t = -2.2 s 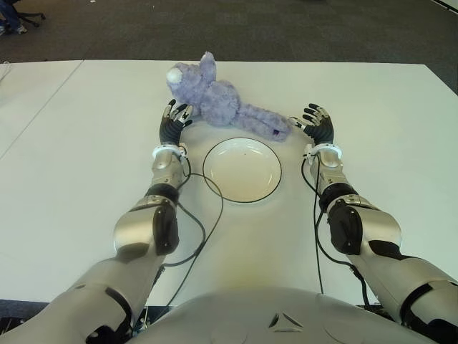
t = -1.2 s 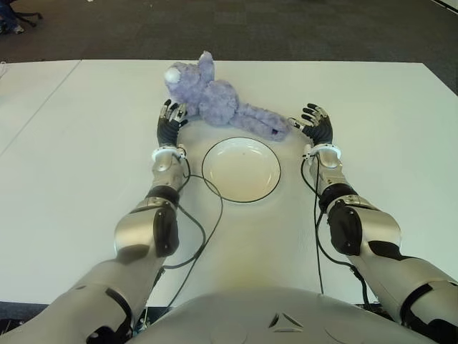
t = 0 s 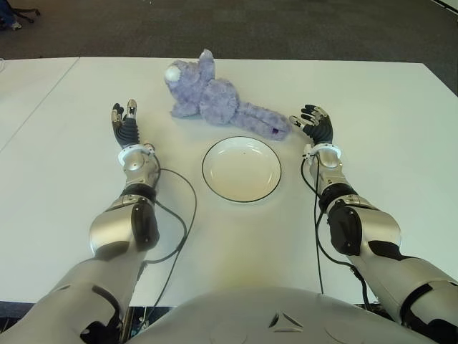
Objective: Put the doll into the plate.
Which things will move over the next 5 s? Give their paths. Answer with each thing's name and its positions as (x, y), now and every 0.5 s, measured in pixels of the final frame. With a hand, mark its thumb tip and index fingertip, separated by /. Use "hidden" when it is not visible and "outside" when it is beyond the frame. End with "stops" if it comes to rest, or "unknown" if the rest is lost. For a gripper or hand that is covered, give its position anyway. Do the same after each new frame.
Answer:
left robot hand: (132, 100)/(121, 107) (144, 87)/(131, 95) (163, 55)/(147, 58) (180, 41)/(163, 37) (202, 32)/(189, 30) (230, 76)/(217, 57) (222, 99)/(214, 78) (220, 105)/(213, 82) (222, 108)/(215, 86) (221, 112)/(217, 88) (216, 114)/(215, 94)
right robot hand: (291, 118)/(301, 116) (291, 117)/(301, 116) (292, 117)/(301, 115) (295, 116)/(302, 114) (301, 117)/(303, 111) (303, 122)/(301, 115) stops

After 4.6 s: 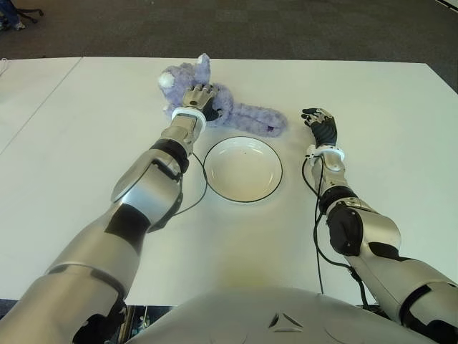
purple plush doll: (215, 101) (213, 104) (211, 106) (210, 106) (210, 105) (208, 103) stops
left robot hand: (221, 113)/(217, 89) (215, 115)/(214, 95) (211, 115)/(213, 97) (209, 114)/(212, 97) (210, 108)/(212, 92) (208, 98)/(211, 89) (210, 86)/(213, 80) (213, 81)/(216, 74) (214, 78)/(218, 71) (213, 90)/(218, 79) (214, 112)/(218, 93)

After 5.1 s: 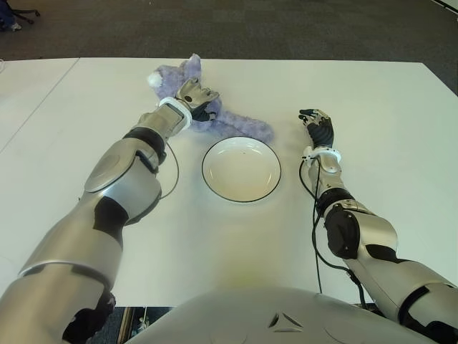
purple plush doll: (204, 104) (204, 105) (203, 105) (205, 105) (206, 105) (207, 106) (212, 107) (217, 107) (225, 108) stops
left robot hand: (215, 116)/(218, 96) (215, 120)/(219, 101) (213, 125)/(217, 102) (216, 123)/(218, 102) (222, 121)/(219, 101) (222, 119)/(220, 100) (228, 117)/(225, 98) (233, 115)/(230, 95) (239, 116)/(240, 92) (236, 118)/(240, 96) (234, 119)/(241, 102)

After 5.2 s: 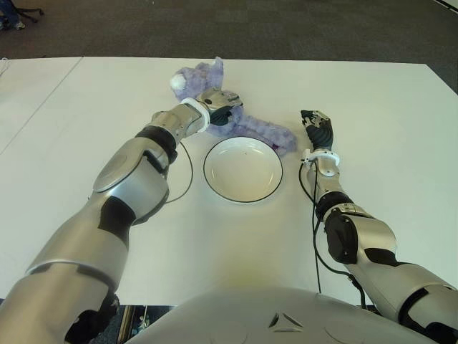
purple plush doll: (225, 109) (220, 108) (212, 107) (208, 107) (205, 107) (207, 107) (211, 107) (211, 107) (209, 106) (206, 106) (203, 106)
left robot hand: (233, 119)/(242, 105) (226, 120)/(235, 108) (221, 124)/(228, 113) (218, 123)/(225, 112) (216, 121)/(222, 110) (219, 113)/(226, 102) (227, 108)/(237, 100) (231, 103)/(244, 91) (220, 106)/(233, 91) (210, 110)/(222, 91) (201, 113)/(212, 91)
right robot hand: (303, 123)/(301, 115) (303, 123)/(302, 114) (303, 122)/(302, 113) (305, 122)/(303, 113) (306, 122)/(304, 113) (307, 121)/(304, 115) (305, 121)/(302, 115) (300, 122)/(299, 114) (281, 123)/(285, 112) (262, 125)/(271, 109) (246, 130)/(258, 108)

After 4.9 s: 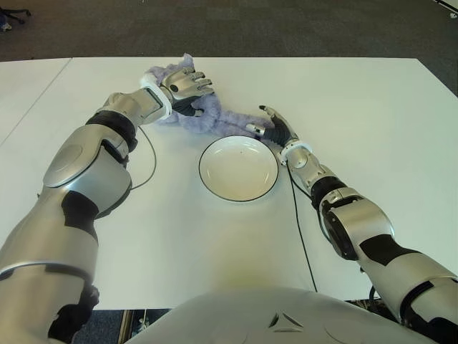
purple plush doll: (205, 106) (198, 105) (195, 104) (198, 104) (204, 105) (207, 105) stops
white plate with dark rim: (238, 168) (236, 166) (234, 168) (241, 167) (253, 163) (257, 161) (255, 161) (255, 161) (257, 161) (259, 164) (261, 166)
left robot hand: (202, 113)/(213, 91) (198, 113)/(207, 93) (197, 113)/(205, 93) (201, 114)/(208, 94) (206, 116)/(214, 95) (209, 117)/(217, 96) (210, 118)/(219, 97) (211, 118)/(221, 97) stops
right robot hand: (247, 127)/(260, 107) (241, 140)/(249, 114) (238, 147)/(241, 118) (245, 145)/(245, 119) (257, 139)/(254, 122) (261, 136)/(259, 123) (262, 137)/(259, 124) (262, 137)/(260, 124) (262, 138)/(260, 121) (260, 144)/(259, 117) (259, 145)/(258, 117)

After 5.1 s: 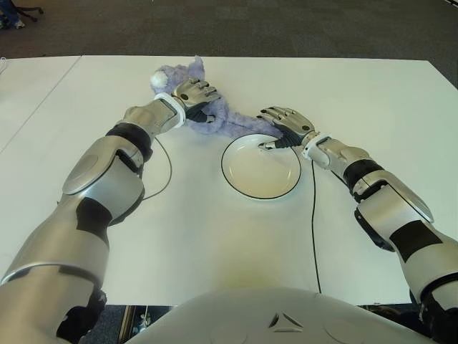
left robot hand: (214, 119)/(221, 97) (215, 119)/(221, 97) (215, 119)/(221, 97) (215, 119)/(221, 98) (216, 120)/(222, 98) (216, 120)/(223, 98) (218, 121)/(225, 100) (221, 124)/(228, 103) (223, 131)/(231, 109) (224, 135)/(232, 113) (225, 137)/(232, 114)
right robot hand: (259, 145)/(258, 117) (258, 145)/(257, 117) (264, 145)/(260, 116) (271, 137)/(263, 109) (275, 120)/(264, 97) (276, 115)/(266, 90) (266, 129)/(261, 102) (253, 142)/(254, 116) (250, 141)/(254, 115) (250, 138)/(254, 114) (251, 135)/(255, 113)

